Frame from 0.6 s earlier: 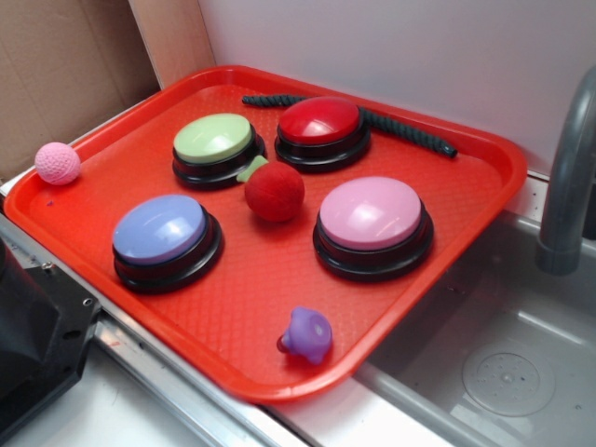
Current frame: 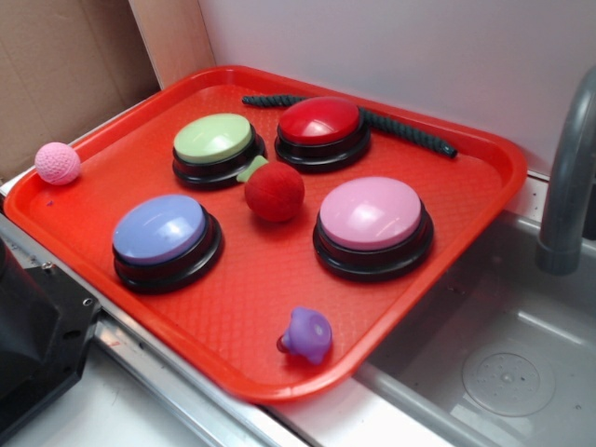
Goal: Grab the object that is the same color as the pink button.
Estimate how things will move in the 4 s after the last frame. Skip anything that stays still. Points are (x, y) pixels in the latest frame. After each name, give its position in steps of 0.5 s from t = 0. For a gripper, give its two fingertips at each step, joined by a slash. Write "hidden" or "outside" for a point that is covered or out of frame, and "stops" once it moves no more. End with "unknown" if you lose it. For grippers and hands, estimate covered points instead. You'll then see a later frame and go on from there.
pink dimpled ball: (58, 164) (58, 164) (58, 164) (58, 164) (59, 165) (63, 166) (73, 133) (85, 55) (85, 15)
robot's right gripper: outside (58, 30)/(123, 27) (9, 89)/(73, 67) (20, 140)/(80, 115) (22, 179)/(82, 156) (46, 184)/(88, 166) (60, 144)/(99, 132) (81, 46)/(116, 47) (75, 9)/(104, 17)

